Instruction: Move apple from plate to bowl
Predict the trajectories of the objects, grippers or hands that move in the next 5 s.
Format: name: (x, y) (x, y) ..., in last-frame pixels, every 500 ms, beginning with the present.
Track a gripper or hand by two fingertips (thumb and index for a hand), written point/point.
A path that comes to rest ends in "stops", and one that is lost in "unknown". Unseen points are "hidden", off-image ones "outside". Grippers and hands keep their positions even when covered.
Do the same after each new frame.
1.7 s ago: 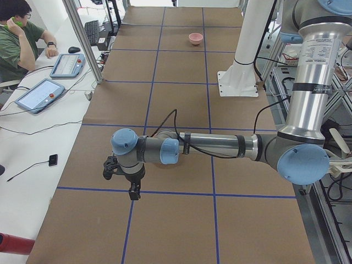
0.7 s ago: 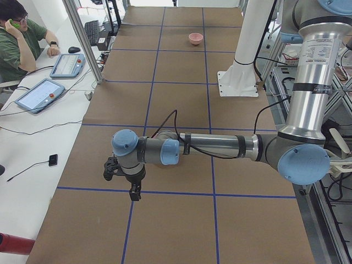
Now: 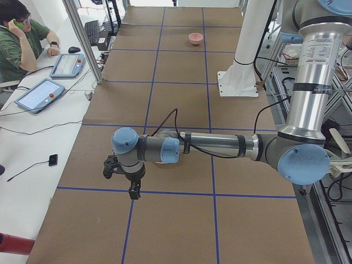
small pink bowl: (196, 38) (196, 38) (196, 38) (196, 38) (196, 38) (196, 39) (196, 39) (196, 39) (194, 35) (184, 29) (175, 28)
robot's left gripper: (138, 195)/(141, 176) (136, 191)/(141, 172) (131, 185)/(137, 167) (133, 186)/(139, 168) (138, 189)/(143, 171) (138, 189)/(144, 170) (138, 189)/(144, 170) (138, 188)/(143, 170) (139, 179)/(142, 162) (147, 157)/(149, 142) (157, 150)/(158, 137)
robot's right gripper: (176, 7)/(177, 2) (173, 6)/(174, 1) (170, 7)/(170, 3) (175, 15)/(173, 11) (186, 25)/(183, 22) (193, 32)/(190, 30) (196, 37)/(193, 34) (196, 38)/(195, 38) (193, 35)/(193, 35) (184, 29)/(184, 29) (176, 28)/(176, 28)

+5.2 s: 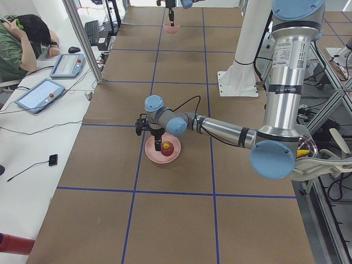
red apple: (167, 148) (167, 148) (167, 148) (166, 147) (164, 137) (161, 127) (157, 113) (154, 102) (155, 100) (156, 97) (158, 85)
small pink bowl: (172, 28) (171, 28) (170, 28) (170, 30) (169, 35) (168, 39) hidden hidden hidden (162, 78) (162, 78)
robot's left gripper: (159, 150)/(159, 137) (161, 152)/(162, 139) (164, 156)/(165, 143) (166, 155)/(167, 143) (167, 154)/(168, 143) (161, 133)/(161, 123) (155, 112)/(155, 103) (154, 106)/(154, 97) (154, 104)/(154, 95) (155, 103)/(155, 94) (161, 90)/(160, 82)
robot's right gripper: (174, 28)/(174, 28) (172, 28)/(172, 28) (172, 28)/(172, 28) (172, 28)/(172, 28) (171, 29)/(172, 29) (169, 40)/(169, 40) (162, 59)/(162, 58) (160, 69)/(160, 69) (163, 73)/(163, 72) (163, 74)/(163, 73) (157, 70)/(159, 65)

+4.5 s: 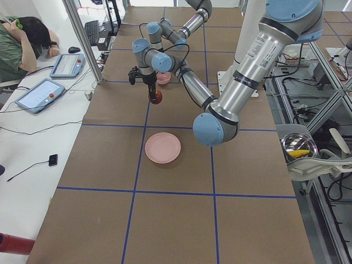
red apple: (156, 97) (158, 85) (161, 73) (162, 69) (161, 73) stops
hand on the left: (17, 24)/(16, 20) (18, 24)/(17, 20) (19, 24)/(18, 20) (19, 24)/(18, 21) (19, 24)/(18, 21) (27, 25)/(29, 25) (37, 26)/(43, 30) (42, 35)/(47, 37) (43, 37)/(48, 39) (44, 39)/(48, 41) (45, 41)/(49, 43)
robot's left gripper: (155, 103)/(155, 94) (161, 90)/(160, 82) (164, 76)/(162, 68) (163, 73)/(162, 66) (162, 78)/(160, 70) (161, 79)/(160, 71) (158, 79)/(157, 70) (144, 94)/(146, 83) (136, 126)/(141, 114) (137, 164)/(142, 148) (142, 183)/(146, 165)
robot's right gripper: (163, 74)/(163, 73) (157, 70)/(159, 66) (151, 56)/(155, 52) (150, 45)/(153, 40) (151, 41)/(153, 36) (151, 40)/(152, 35) (151, 36)/(152, 31) (154, 27)/(153, 22) (159, 21)/(159, 16) (164, 12)/(164, 7) (173, 10)/(173, 5)

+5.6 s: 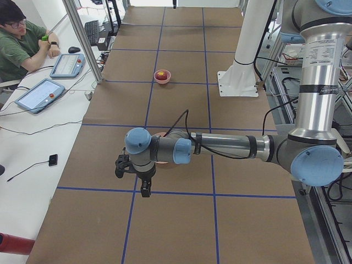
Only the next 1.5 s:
robot's left gripper: (148, 192)/(150, 173) (151, 199)/(154, 179) stops

